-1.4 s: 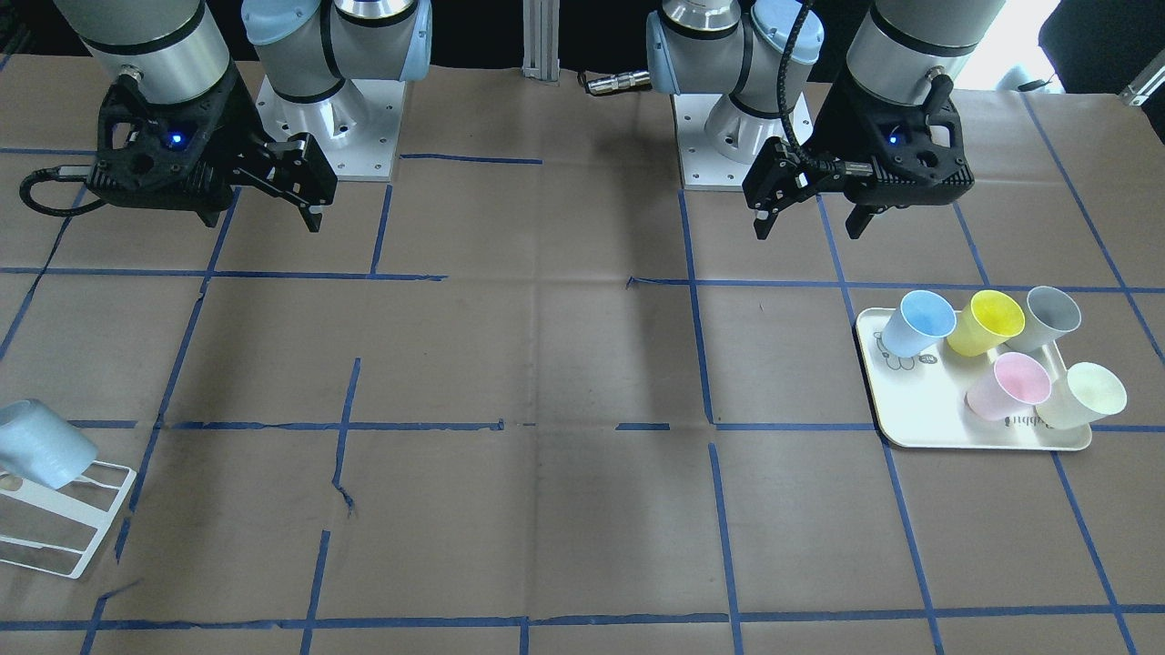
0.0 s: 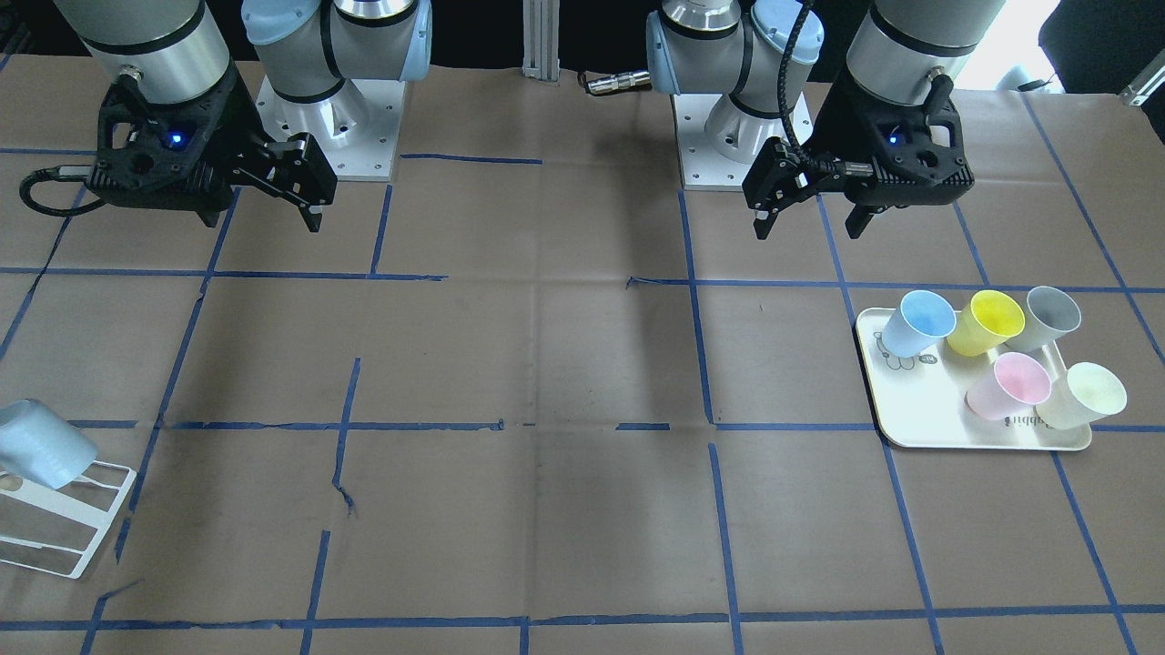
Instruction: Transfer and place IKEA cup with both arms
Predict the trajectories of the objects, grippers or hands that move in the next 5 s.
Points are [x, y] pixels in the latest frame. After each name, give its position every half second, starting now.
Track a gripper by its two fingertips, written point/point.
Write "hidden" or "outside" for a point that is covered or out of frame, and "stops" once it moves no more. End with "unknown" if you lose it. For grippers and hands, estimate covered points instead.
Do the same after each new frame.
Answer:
robot's right gripper: [313, 223]/[221, 219] [299, 227]/[206, 222] [162, 240]/[65, 236] [12, 290]/outside outside [22, 394]/outside [47, 404]/outside [59, 412]/outside [77, 411]/outside [63, 424]/outside [62, 425]/outside

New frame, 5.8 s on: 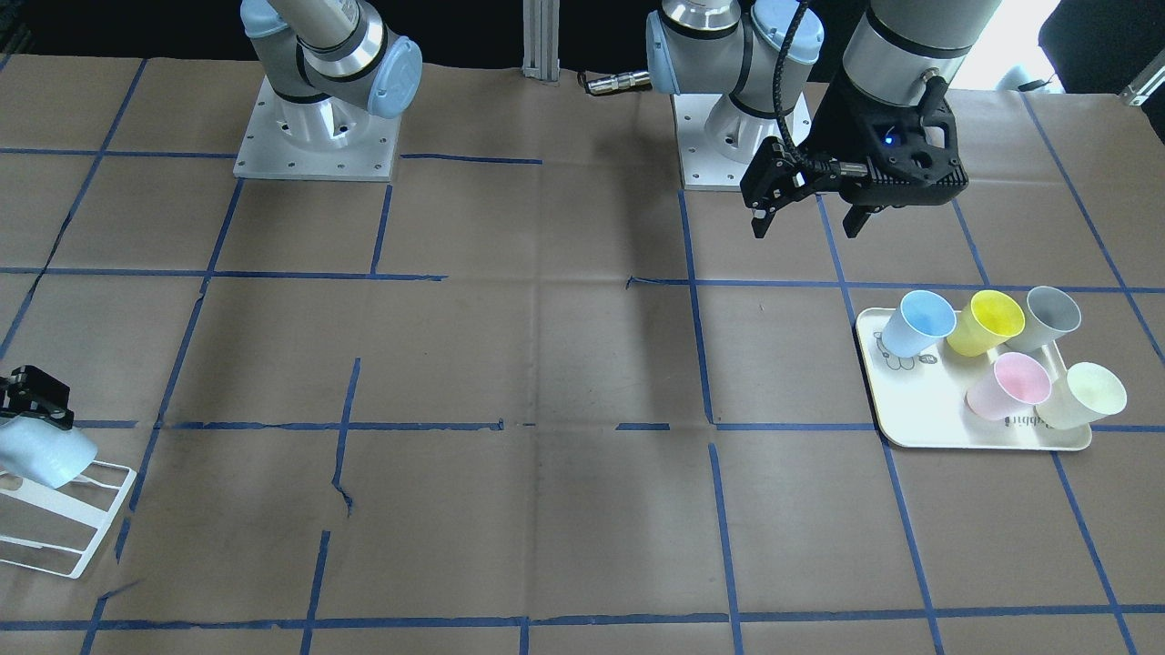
light blue cup: [42, 448] [28, 447] [14, 446] [2, 416] [13, 358] [102, 295] [210, 232] [317, 169] [394, 121] [428, 104] [445, 101]
robot's left gripper: [843, 232]/[761, 232] [844, 232]/[761, 232] [845, 232]/[762, 232] [846, 233]/[763, 232] [847, 234]/[763, 232] [853, 237]/[769, 233] [842, 239]/[767, 223] [774, 233]/[721, 200] [697, 226]/[668, 180] [657, 174]/[639, 103] [606, 122]/[588, 36]
robot's right gripper: [69, 422]/outside [63, 422]/[3, 433] [38, 417]/outside outside [17, 327]/outside [140, 246]/[85, 268] [240, 177]/[205, 210] [328, 122]/[306, 162] [404, 68]/[392, 114] [429, 48]/[424, 95] [453, 43]/[450, 92]

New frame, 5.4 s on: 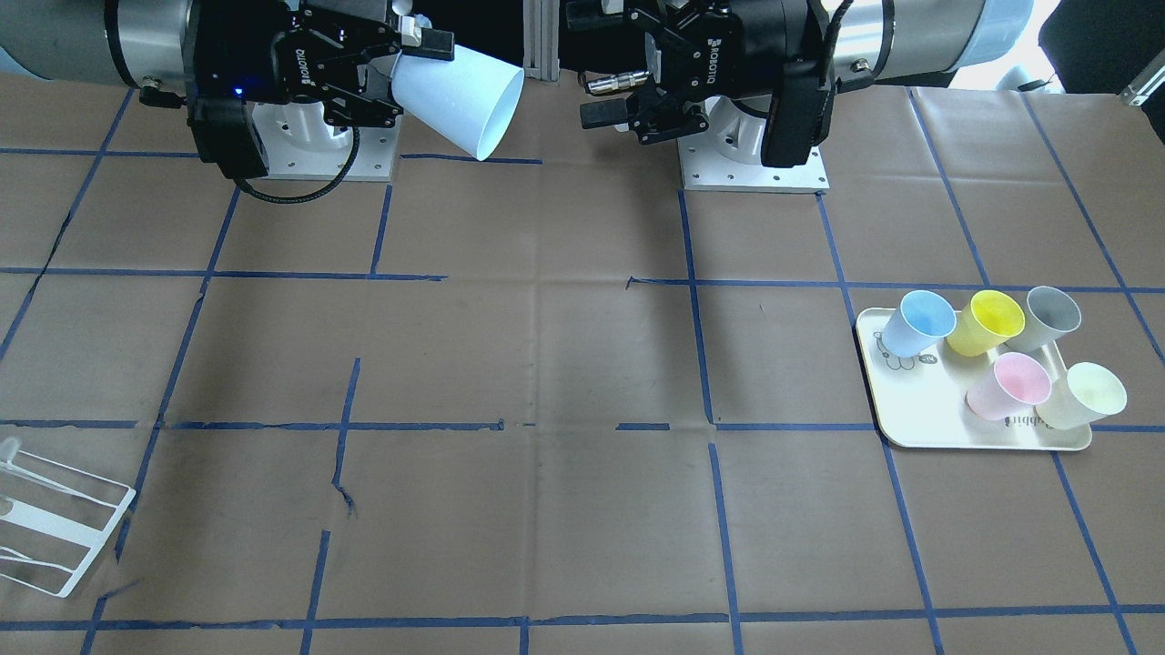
light blue cup: [459, 98] [461, 98] [462, 98] [460, 98] [459, 98] [458, 98] [457, 97] [482, 118] [553, 178] [645, 249] [800, 343]
robot's left gripper: [577, 113]/[564, 23] [545, 120]/[536, 25] [518, 116]/[506, 28] [499, 97]/[492, 57] [493, 77]/[492, 73] [493, 79]/[492, 75] [493, 74]/[492, 71] [502, 79]/[501, 75] [538, 127]/[536, 125] [640, 225]/[637, 224] [783, 333]/[780, 333]
robot's right gripper: [454, 46]/[451, 95] [458, 46]/[454, 94] [458, 46]/[455, 94] [458, 45]/[455, 93] [458, 45]/[454, 93] [448, 33]/[446, 99] [439, 35]/[439, 104] [411, 47]/[415, 118] [338, 90]/[339, 157] [284, 186]/[254, 219] [297, 211]/[237, 216]

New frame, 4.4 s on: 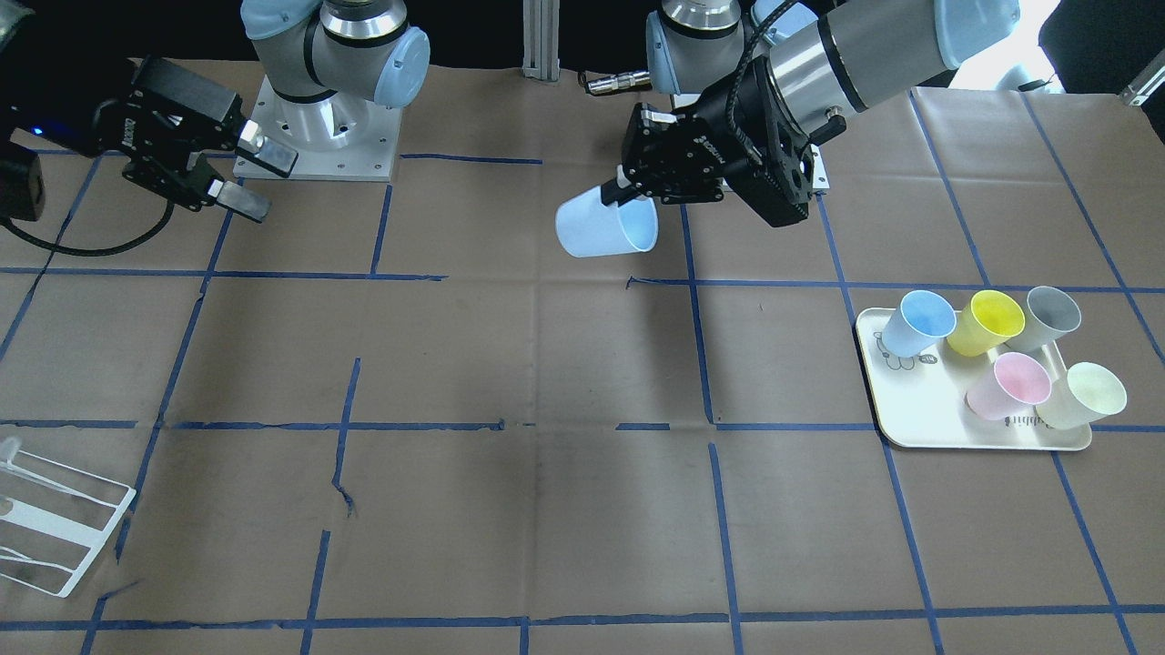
light blue cup: [606, 224] [760, 324] [888, 380] [925, 385] [940, 386] [935, 381] [930, 377] stops
robot's left gripper: [607, 200]/[604, 198] [747, 306]/[744, 306] [885, 379]/[882, 379] [935, 392]/[932, 393] [926, 388]/[925, 389] [936, 386]/[910, 390] [961, 368]/[896, 377] [913, 351]/[833, 356] [854, 290]/[765, 290] [836, 268]/[748, 265] [835, 245]/[747, 242]
robot's right gripper: [296, 166]/[273, 208] [285, 208]/[233, 218] [325, 218]/[250, 210] [329, 222]/[249, 211] [332, 220]/[253, 209] [337, 234]/[259, 223] [342, 245]/[266, 233] [321, 245]/[239, 229] [344, 212]/[259, 198] [348, 195]/[262, 182] [337, 189]/[250, 174]

